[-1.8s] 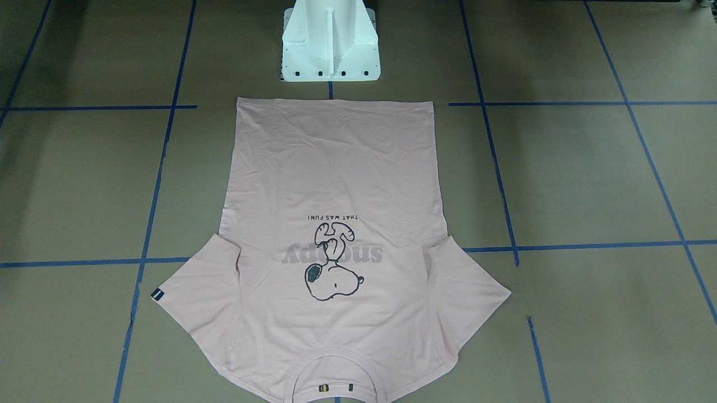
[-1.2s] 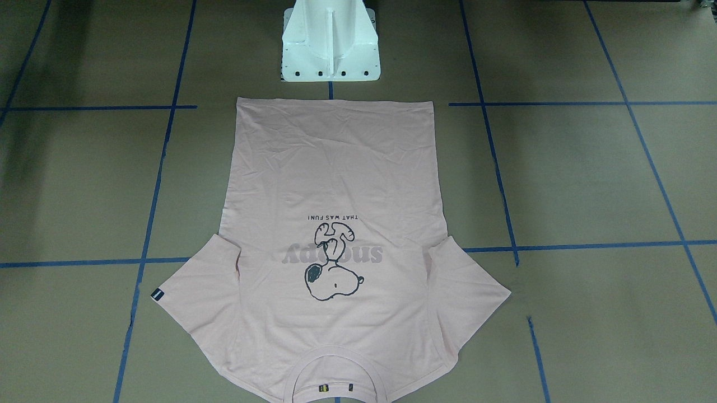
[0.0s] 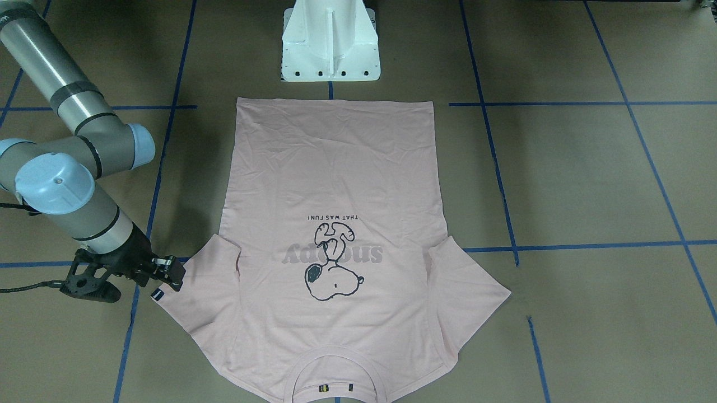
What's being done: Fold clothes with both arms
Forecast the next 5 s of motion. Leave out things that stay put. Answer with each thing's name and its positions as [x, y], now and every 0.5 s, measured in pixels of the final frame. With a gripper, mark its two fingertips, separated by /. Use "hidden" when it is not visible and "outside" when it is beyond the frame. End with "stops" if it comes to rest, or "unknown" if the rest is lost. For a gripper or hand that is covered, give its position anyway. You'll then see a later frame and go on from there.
robot's left gripper: outside outside outside outside outside outside outside [655, 223]/[614, 214] [553, 287]/[513, 286] [529, 298]/[498, 296] [509, 296]/[500, 296]
robot's right gripper: [177, 290]/[145, 286] [177, 299]/[149, 295] [170, 302]/[148, 298] [163, 302]/[162, 302] [214, 303]/[213, 303] [266, 303]/[265, 303] [286, 308]/[262, 305] [280, 270]/[239, 268] [264, 244]/[224, 245] stops

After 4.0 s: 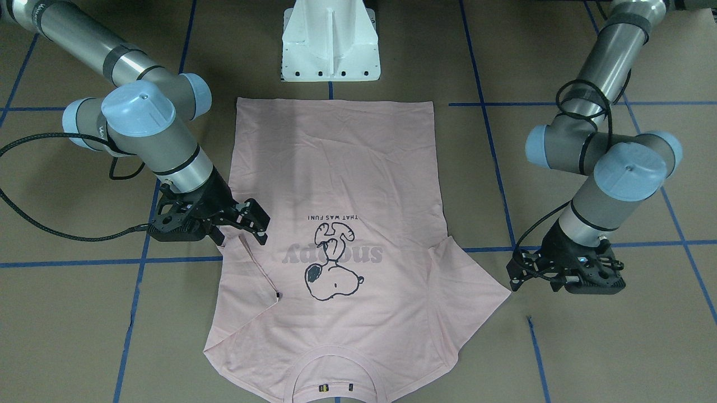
robot's left gripper: [553, 287]/[513, 286] [529, 298]/[498, 296] [509, 296]/[500, 296] [479, 292]/[479, 292] [431, 310]/[430, 310] [423, 302]/[403, 300] [415, 222]/[383, 216] [444, 189]/[414, 183] stops
robot's right gripper: [264, 244]/[224, 245] [263, 245]/[223, 246] [262, 247]/[221, 248] [262, 247]/[221, 249] [262, 248]/[221, 250] [265, 247]/[224, 249] [297, 198]/[260, 200] [290, 121]/[259, 118] [264, 110]/[243, 103] [258, 109]/[239, 103] [255, 109]/[239, 103]

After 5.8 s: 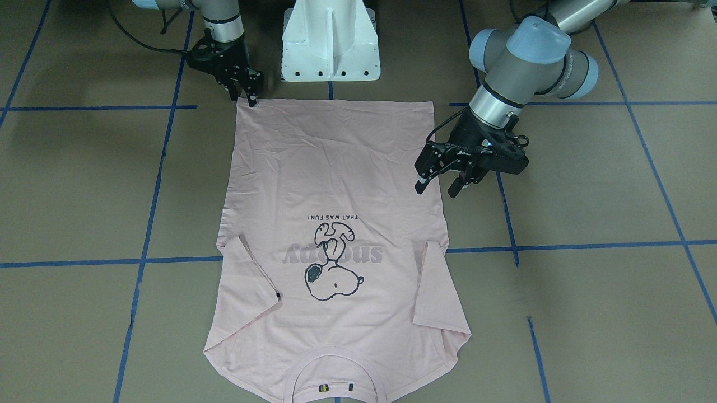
pink Snoopy T-shirt: [334, 253] [334, 253] [334, 253] [334, 253] [334, 253] [334, 253] [334, 253] [333, 245] [332, 237] [334, 234] [337, 232]
robot's left gripper: [449, 196]/[418, 192] [448, 197]/[418, 192] [449, 195]/[418, 190] [468, 160]/[441, 159] [447, 118]/[423, 123] [440, 107]/[419, 113] [438, 104]/[420, 109] [423, 105]/[423, 105] [410, 68]/[409, 68] [407, 30]/[407, 30] [410, 95]/[409, 95]
robot's right gripper: [253, 109]/[236, 103] [251, 109]/[235, 103] [246, 103]/[246, 103] [248, 98]/[248, 98] [248, 98]/[248, 98] [248, 98]/[248, 98] [250, 97]/[249, 97] [250, 97]/[249, 97] [240, 79]/[239, 79] [211, 40]/[211, 40] [220, 111]/[220, 110]

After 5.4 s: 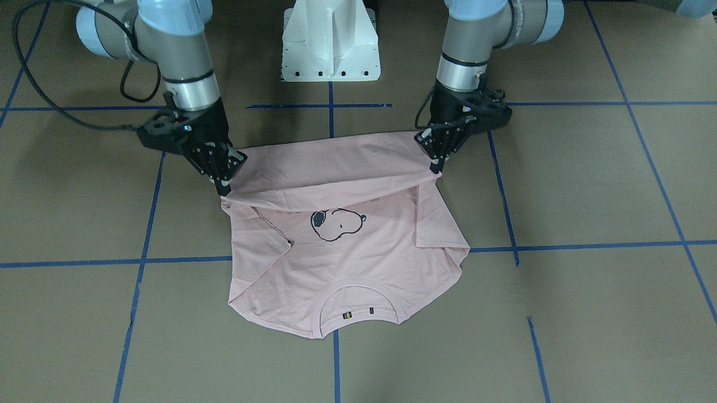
pink Snoopy T-shirt: [339, 229] [343, 240] [346, 250] [349, 260] stops
robot's left gripper: [436, 171]/[435, 172] [470, 223]/[470, 223] [479, 273]/[479, 273] [485, 281]/[484, 282] [490, 284]/[489, 285] [495, 281]/[481, 287] [490, 265]/[459, 272] [482, 244]/[454, 247] stops
robot's right gripper: [225, 196]/[225, 196] [234, 282]/[234, 282] [241, 322]/[240, 322] [230, 336]/[229, 335] [227, 336]/[225, 335] [253, 332]/[225, 324] [267, 290]/[224, 281] [269, 214]/[234, 208] [257, 205]/[228, 198] [253, 213]/[230, 206] [243, 214]/[221, 207]

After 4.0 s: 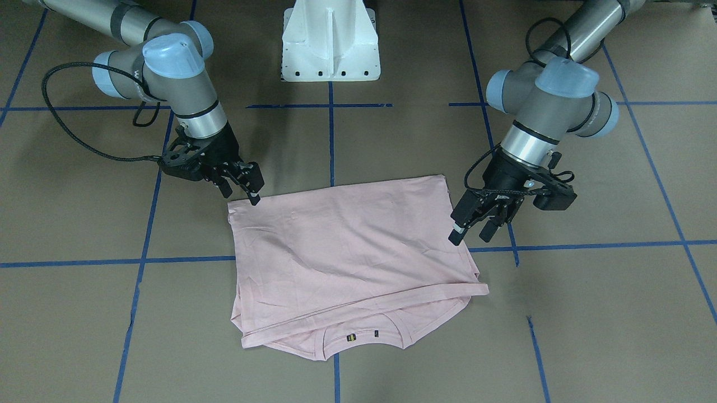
pink Snoopy T-shirt: [351, 263] [351, 263] [351, 263] [351, 263] [335, 249] [320, 234] [307, 217] [298, 199] [290, 181] [285, 171] [285, 171]
robot's left gripper: [482, 241]/[453, 243] [483, 242]/[454, 245] [483, 243]/[455, 246] [483, 243]/[455, 246] [484, 243]/[456, 246] [483, 242]/[455, 244] [480, 237]/[451, 239] [459, 209]/[433, 206] [433, 164]/[411, 167] [411, 139]/[386, 149] [406, 146]/[384, 156]
robot's right gripper: [257, 205]/[228, 198] [253, 213]/[230, 206] [243, 214]/[221, 207] [239, 214]/[222, 208] [233, 210]/[232, 210] [221, 180]/[221, 180] [205, 106]/[205, 106] [225, 58]/[220, 58] [233, 89]/[207, 87] [201, 160]/[167, 156] [196, 175]/[162, 170]

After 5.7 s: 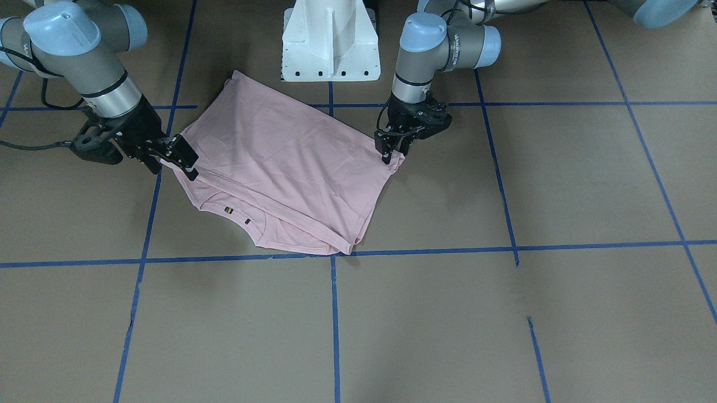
pink Snoopy T-shirt: [285, 171] [286, 172] [314, 202] [346, 236] [366, 257] [369, 260] [372, 263] stops
robot's left gripper: [401, 155]/[385, 162] [398, 165]/[397, 166] [416, 196]/[415, 196] [438, 285]/[437, 286] [462, 348]/[461, 349] [486, 302]/[466, 305] [498, 277]/[479, 279] stops
robot's right gripper: [194, 180]/[160, 174] [195, 182]/[161, 177] [199, 185]/[165, 179] [205, 185]/[170, 180] [219, 183]/[184, 179] [292, 169]/[258, 167] [323, 165]/[298, 162] [324, 175]/[305, 170] [322, 178]/[302, 172] stops

